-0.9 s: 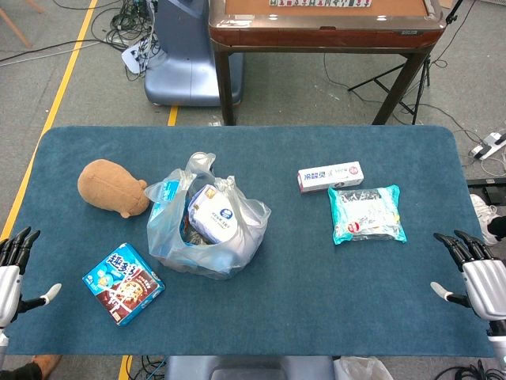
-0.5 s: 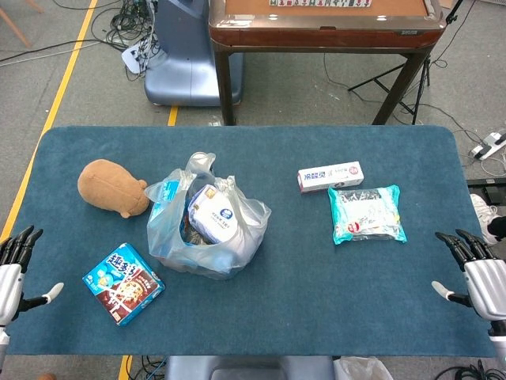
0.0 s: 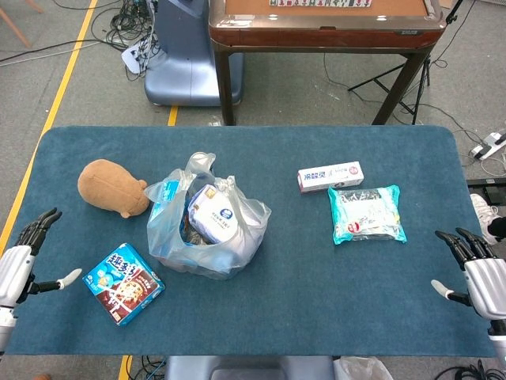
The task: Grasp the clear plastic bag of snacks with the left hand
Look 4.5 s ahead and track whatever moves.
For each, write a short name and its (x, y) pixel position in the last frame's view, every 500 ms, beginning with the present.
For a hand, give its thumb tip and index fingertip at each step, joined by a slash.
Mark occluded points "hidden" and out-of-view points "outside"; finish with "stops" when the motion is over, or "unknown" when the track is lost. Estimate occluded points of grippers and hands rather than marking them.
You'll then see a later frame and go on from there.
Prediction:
clear plastic bag of snacks: (208, 222) (208, 222) (208, 222) (208, 224) (209, 225) (212, 224) (216, 224) (220, 225) (223, 227) (226, 230)
left robot hand: (81, 270)/(62, 212) (111, 242)/(125, 188) (158, 228)/(182, 184) (189, 221)/(213, 198) (211, 224)/(232, 211) (232, 215)/(260, 211) (252, 209)/(280, 202) (261, 217)/(287, 200) (265, 223)/(276, 211) (254, 210)/(251, 202)
right robot hand: (432, 281)/(436, 232) (435, 283)/(439, 234) (437, 285)/(442, 236) (440, 286)/(445, 237) (442, 287)/(448, 238) (445, 288)/(451, 238) (447, 288)/(455, 239) stops

